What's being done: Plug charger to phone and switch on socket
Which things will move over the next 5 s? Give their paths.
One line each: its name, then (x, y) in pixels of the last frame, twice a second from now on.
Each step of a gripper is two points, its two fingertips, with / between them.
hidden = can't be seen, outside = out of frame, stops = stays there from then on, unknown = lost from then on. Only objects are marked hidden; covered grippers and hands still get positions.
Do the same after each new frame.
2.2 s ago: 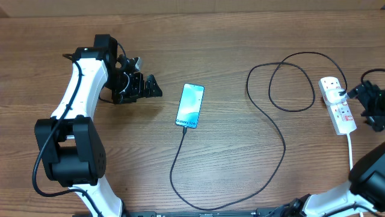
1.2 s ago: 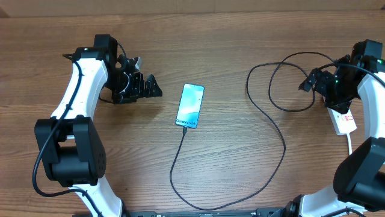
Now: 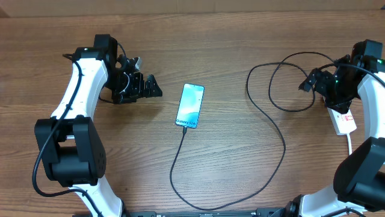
robot's left gripper: (137, 100)/(160, 94) (137, 100)/(160, 94) (137, 100)/(160, 94) (137, 100)/(160, 94) (134, 88)/(160, 86) (131, 83)/(158, 83) (123, 92)/(152, 92) (128, 114)/(155, 114) (132, 119)/(157, 122) (139, 121)/(163, 126) (139, 121)/(163, 131)

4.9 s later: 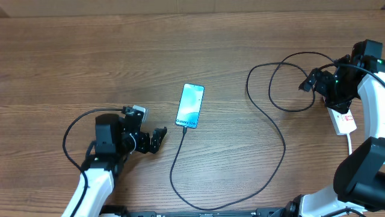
robot's left gripper: (140, 123)/(163, 132) (139, 125)/(163, 136) (138, 130)/(163, 142) (137, 133)/(162, 145) (132, 130)/(159, 142) (127, 124)/(156, 137) (119, 123)/(150, 133) stops

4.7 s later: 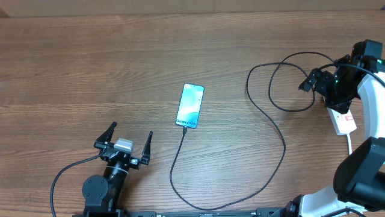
robot's right gripper: (301, 88)/(325, 103) (302, 86)/(328, 102) (316, 76)/(345, 92) (317, 78)/(346, 94) (297, 102)/(323, 114) (267, 129)/(290, 135) (253, 117)/(276, 115) (251, 127)/(274, 124) (252, 131)/(276, 126) (253, 136)/(277, 131) (254, 139)/(279, 133)

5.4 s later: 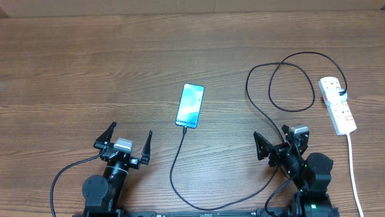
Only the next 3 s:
robot's right gripper: (256, 133)/(282, 126) (260, 129)/(288, 121) (264, 127)/(293, 119) stops

